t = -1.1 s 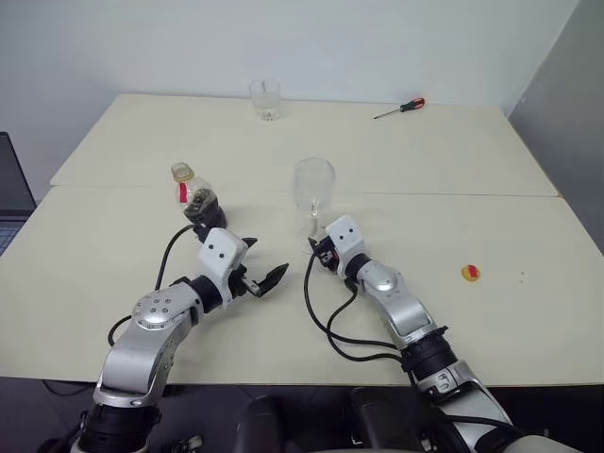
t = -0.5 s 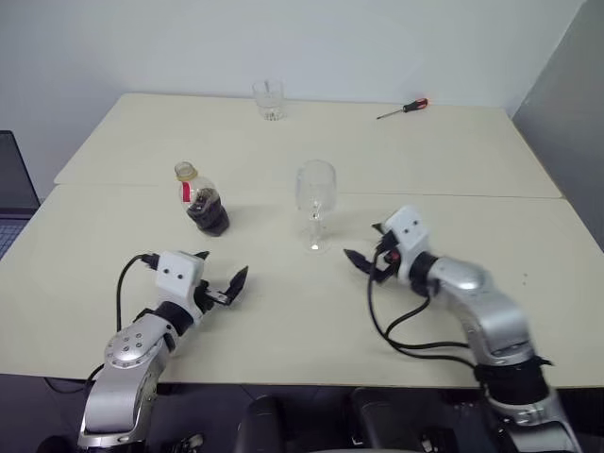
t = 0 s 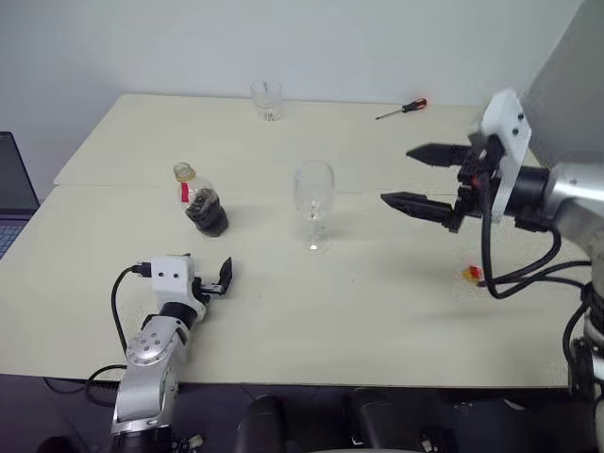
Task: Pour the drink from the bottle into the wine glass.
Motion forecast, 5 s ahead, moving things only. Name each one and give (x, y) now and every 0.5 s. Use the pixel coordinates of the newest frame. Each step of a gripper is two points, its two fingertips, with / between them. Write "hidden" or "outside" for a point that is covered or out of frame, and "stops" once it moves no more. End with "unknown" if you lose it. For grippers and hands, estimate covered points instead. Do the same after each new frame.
plastic bottle of dark drink: (202, 199) (202, 199) (206, 198) (207, 197) (207, 197) (222, 188) (250, 150) (292, 134) (300, 140) (305, 141) (303, 135)
left gripper: (189, 253)/(230, 257) (176, 243)/(219, 243) (183, 222)/(226, 222) (188, 207)/(230, 207) (196, 199)/(237, 202) (211, 182)/(241, 189) (238, 142)/(265, 157) (276, 120)/(294, 146) (286, 121)/(293, 151) (296, 118)/(288, 147) (296, 112)/(286, 141)
right gripper: (380, 195)/(406, 154) (360, 194)/(374, 141) (346, 213)/(355, 158) (342, 221)/(350, 167) (341, 234)/(349, 182) (346, 240)/(358, 189) (366, 233)/(389, 193) (374, 241)/(406, 210) (378, 233)/(412, 206) stops

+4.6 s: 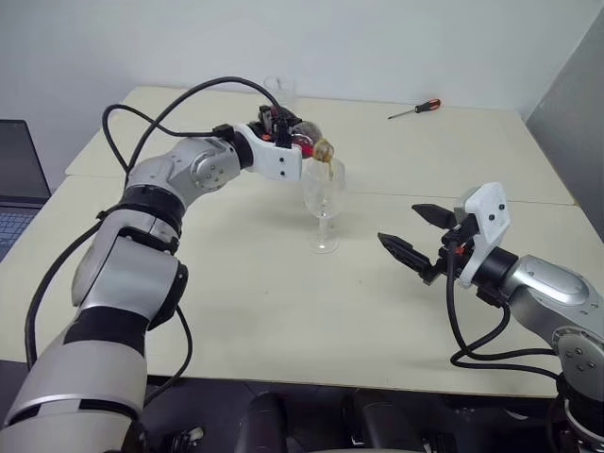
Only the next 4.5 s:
plastic bottle of dark drink: (303, 138) (303, 134) (302, 130) (301, 126) (295, 122) (275, 113) (236, 138) (230, 188) (232, 193) (232, 193)
left gripper: (295, 115)/(286, 144) (297, 111)/(286, 140) (298, 107)/(285, 136) (298, 103)/(284, 133) (291, 101)/(282, 130) (263, 100)/(278, 125) (224, 132)/(253, 141) (215, 183)/(248, 189) (209, 190)/(248, 200) (202, 192)/(242, 203)
right gripper: (377, 233)/(411, 207) (380, 233)/(413, 207) (382, 232)/(415, 207) (383, 232)/(417, 206) (383, 231)/(416, 205) (381, 233)/(414, 206) (371, 230)/(401, 199) (354, 226)/(381, 188) (353, 231)/(377, 193) (355, 235)/(377, 197)

